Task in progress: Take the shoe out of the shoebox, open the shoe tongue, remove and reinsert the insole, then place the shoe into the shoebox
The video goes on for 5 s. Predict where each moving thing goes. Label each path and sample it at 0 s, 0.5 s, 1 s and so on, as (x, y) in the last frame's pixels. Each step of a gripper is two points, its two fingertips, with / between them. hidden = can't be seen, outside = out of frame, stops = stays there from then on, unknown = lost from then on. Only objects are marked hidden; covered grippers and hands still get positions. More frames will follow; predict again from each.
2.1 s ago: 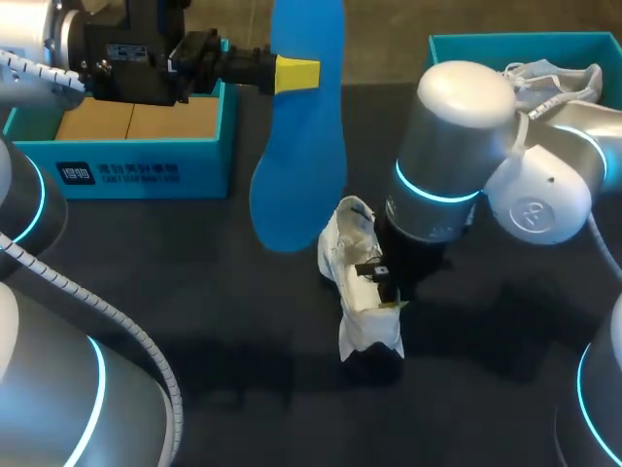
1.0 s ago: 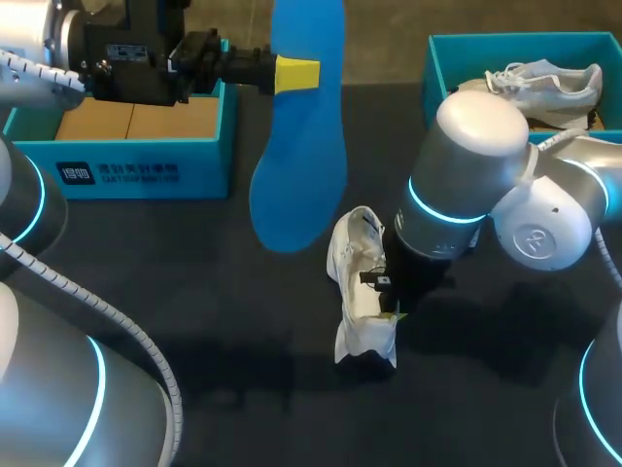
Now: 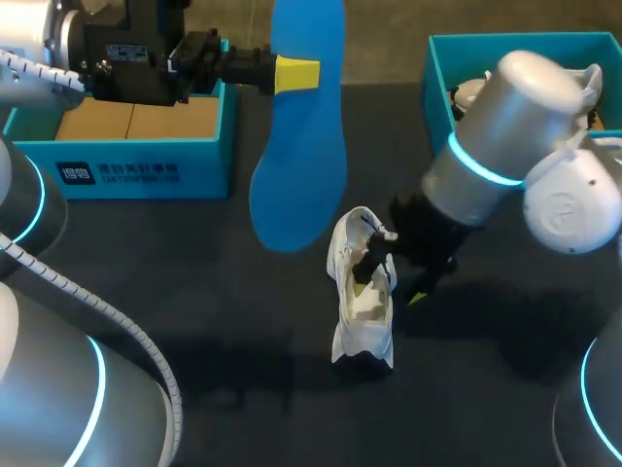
black and blue insole: (302, 122) (302, 122) (302, 122) (300, 116) (295, 95) (306, 91) (308, 95) (315, 114) (321, 138) (327, 162) (325, 182)
robot's left gripper: (319, 71)/(319, 72) (319, 71)/(319, 72) (319, 71)/(319, 72) (319, 72)/(319, 74) (302, 53)/(302, 57) (317, 66)/(316, 71) (319, 82)/(318, 87) (318, 102)/(317, 106) (334, 169)/(334, 172) (339, 176)/(338, 179) (348, 208)/(347, 210)
robot's right gripper: (358, 293)/(404, 299) (390, 247)/(423, 266) (394, 222)/(416, 250) (406, 195)/(419, 230) (404, 185)/(415, 224) (404, 185)/(415, 224) (414, 164)/(414, 205) stops

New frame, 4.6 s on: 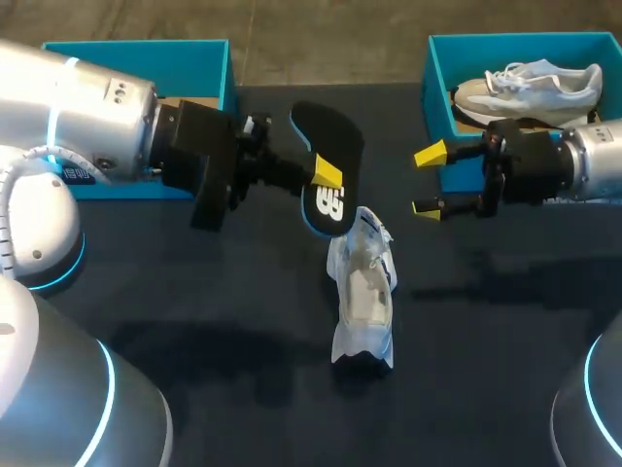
black and blue insole: (328, 166) (325, 186) (321, 203) (319, 208) (324, 203) (331, 206) stops
robot's left gripper: (340, 183)/(339, 185) (346, 212)/(345, 213) (329, 227)/(328, 228) (328, 231)/(328, 232) (331, 228)/(330, 228) (339, 230)/(338, 231) (339, 226)/(338, 227) (339, 227)/(338, 227) (338, 227)/(338, 227) (338, 227)/(338, 228) (338, 228)/(335, 231)
robot's right gripper: (416, 164)/(414, 206) (415, 164)/(414, 205) (416, 164)/(414, 205) (415, 165)/(413, 206) (387, 163)/(386, 204) (370, 160)/(370, 201) (362, 165)/(362, 201) (349, 178)/(350, 198) (340, 180)/(341, 196) (339, 190)/(339, 191) (340, 188)/(340, 189)

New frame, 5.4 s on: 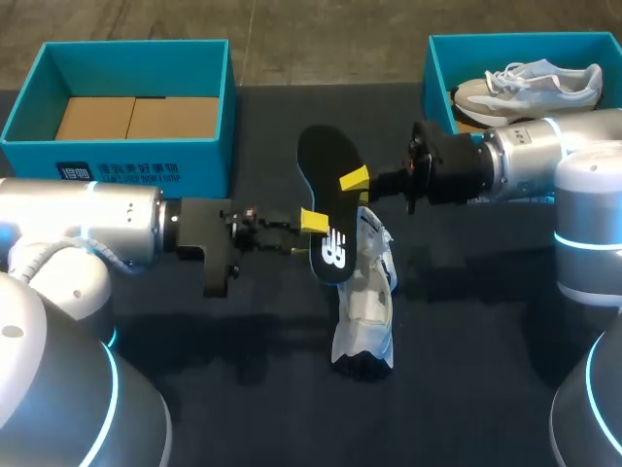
black and blue insole: (331, 202) (337, 210) (338, 212) (337, 223) stops
robot's left gripper: (326, 225)/(317, 242) (289, 214)/(277, 241) (268, 179)/(236, 206) (258, 157)/(218, 185) (261, 117)/(213, 146) (285, 100)/(231, 128) (328, 91)/(269, 112) (363, 93)/(299, 102) (371, 89)/(306, 85) (338, 83)/(271, 85) (301, 102)/(238, 115)
robot's right gripper: (341, 187)/(341, 189) (347, 197)/(347, 198) (347, 200)/(347, 201) (343, 209)/(343, 210) stops

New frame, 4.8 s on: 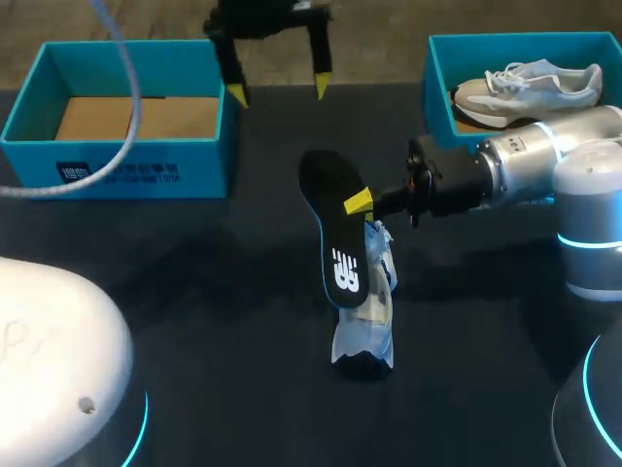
robot's left gripper: (314, 95)/(249, 104) (291, 102)/(236, 124) (278, 104)/(238, 140) (253, 145)/(228, 183) (258, 165)/(253, 206) (287, 163)/(291, 204) (302, 174)/(304, 199) (322, 177)/(323, 195) (332, 185)/(332, 193) (335, 187)/(335, 190) (332, 193)/(332, 196)

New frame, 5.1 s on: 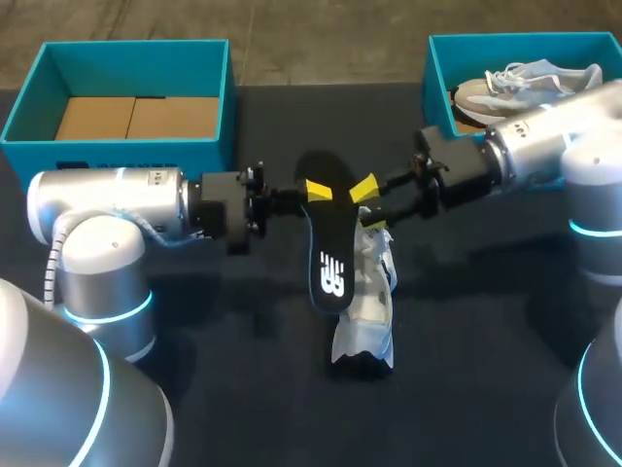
black and blue insole: (329, 230) (316, 256) (311, 281) (312, 297) (317, 317) (326, 321) (332, 323) (338, 326) (345, 325) stops
robot's left gripper: (330, 196)/(330, 199) (320, 221)/(320, 225) (318, 248)/(317, 252) (323, 267)/(322, 271) (332, 286)/(331, 290) (334, 285)/(333, 289) (341, 298)/(341, 302) (349, 306)/(348, 310) (358, 309)/(357, 313) (358, 315)/(358, 320) (356, 309)/(356, 313)
robot's right gripper: (354, 200)/(361, 222) (389, 208)/(402, 229) (409, 222)/(423, 235) (422, 247)/(432, 242) (433, 271)/(444, 253) (437, 289)/(445, 259) (432, 315)/(442, 276) (434, 325)/(441, 280) (434, 341)/(441, 291) (431, 346)/(437, 299) (421, 342)/(426, 297)

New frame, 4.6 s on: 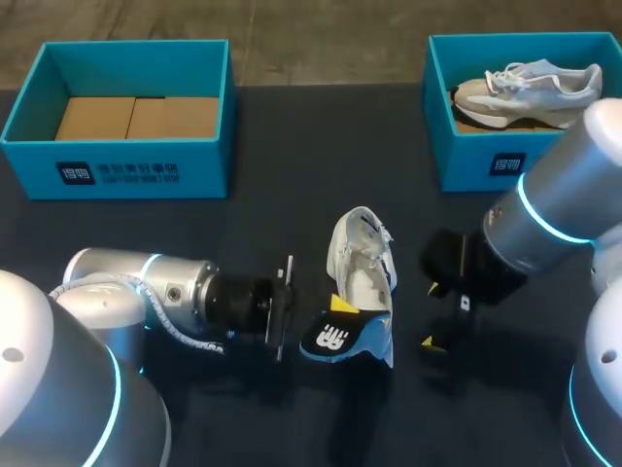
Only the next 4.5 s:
black and blue insole: (344, 330) (344, 324) (343, 318) (342, 313) (343, 307) (345, 306) (348, 309) (352, 310) (356, 310) (359, 314)
robot's left gripper: (358, 314)/(358, 318) (357, 310)/(357, 313) (359, 305)/(359, 309) (356, 301)/(356, 304) (354, 295)/(354, 299) (353, 293)/(353, 296) (358, 294)/(358, 298) (363, 296)/(363, 300) (371, 298)/(370, 302) (372, 303)/(372, 307)
robot's right gripper: (429, 345)/(434, 299) (419, 341)/(425, 297) stops

